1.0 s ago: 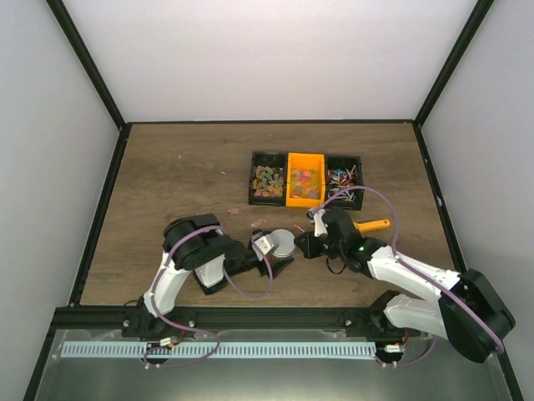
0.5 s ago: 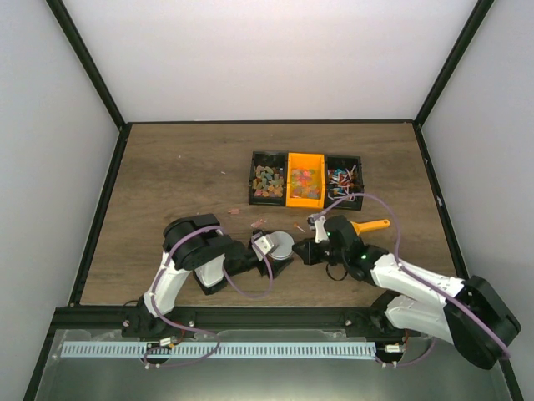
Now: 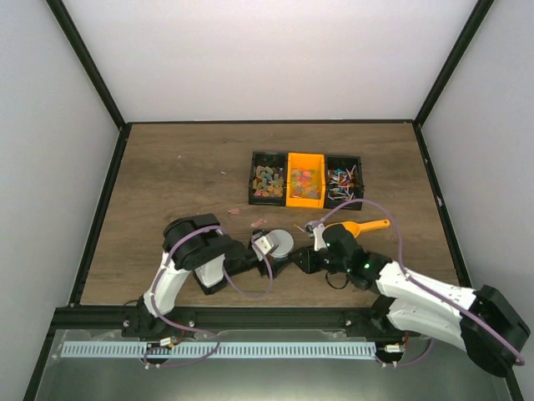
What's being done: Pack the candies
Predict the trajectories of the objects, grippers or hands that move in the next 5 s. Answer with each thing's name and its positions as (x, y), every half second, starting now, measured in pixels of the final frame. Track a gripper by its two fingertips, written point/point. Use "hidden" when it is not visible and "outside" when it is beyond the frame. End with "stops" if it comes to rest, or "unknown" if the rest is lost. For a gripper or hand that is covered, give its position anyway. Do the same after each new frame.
robot's right gripper: (289, 255)/(293, 254) (293, 244)/(299, 243) (291, 241)/(296, 240) (292, 236)/(292, 236) (293, 237)/(293, 237) (293, 241)/(293, 241) (291, 263)/(292, 263) (293, 241)/(298, 240) (289, 238)/(294, 237) (290, 229)/(290, 229) (291, 231)/(291, 231)

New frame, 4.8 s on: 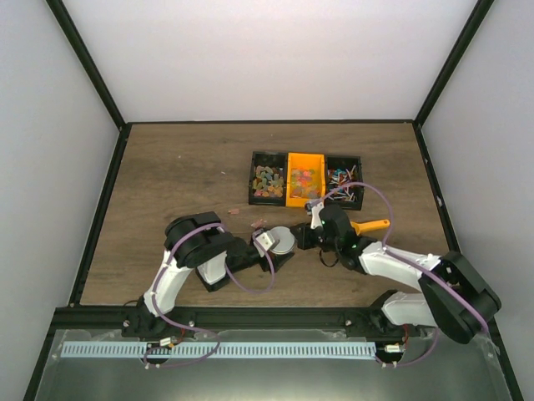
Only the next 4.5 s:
robot's left gripper: (279, 236)/(291, 255) (279, 236)/(291, 256) (279, 236)/(291, 256) (280, 236)/(294, 260) (269, 242)/(283, 267) (251, 250)/(267, 273) (242, 223)/(263, 243) (213, 211)/(237, 224) (192, 219)/(221, 222) (184, 219)/(213, 219)
robot's right gripper: (290, 230)/(290, 230) (293, 235)/(293, 235) (291, 249)/(291, 249) (297, 254)/(297, 254) (304, 249)/(304, 249) (306, 244)/(309, 243) (322, 211)/(348, 209) (353, 198)/(382, 199) (353, 188)/(384, 188) (348, 185)/(379, 184)

